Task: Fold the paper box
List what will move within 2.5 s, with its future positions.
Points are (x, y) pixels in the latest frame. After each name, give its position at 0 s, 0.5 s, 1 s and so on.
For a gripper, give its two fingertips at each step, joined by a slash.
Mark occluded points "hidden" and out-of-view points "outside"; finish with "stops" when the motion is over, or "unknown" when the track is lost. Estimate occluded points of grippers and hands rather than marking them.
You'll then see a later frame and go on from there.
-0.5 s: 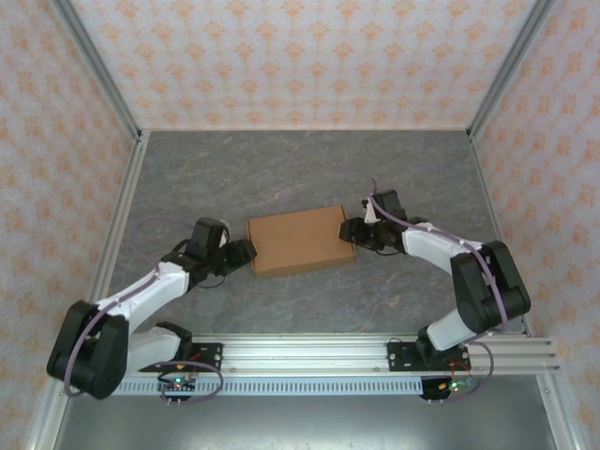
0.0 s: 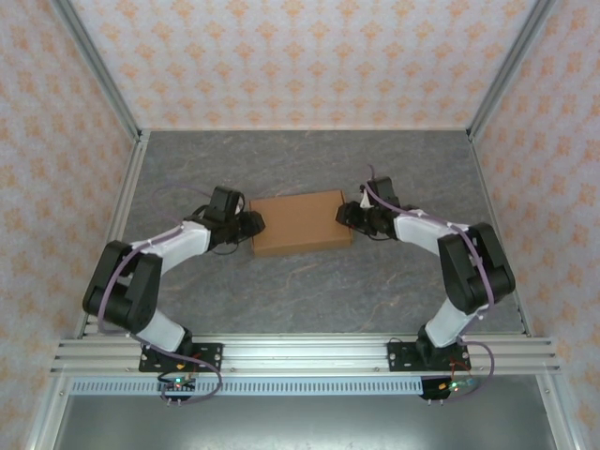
brown cardboard box: (300, 223) (295, 195) stops
robot's left gripper: (250, 231)/(261, 225) (243, 198)/(260, 191) (187, 208)/(219, 199) (163, 226)/(198, 219) (174, 213)/(207, 209) (183, 209)/(216, 207)
robot's right gripper: (338, 217)/(349, 222) (334, 189)/(349, 195) (388, 181)/(416, 187) (405, 213)/(438, 219) stops

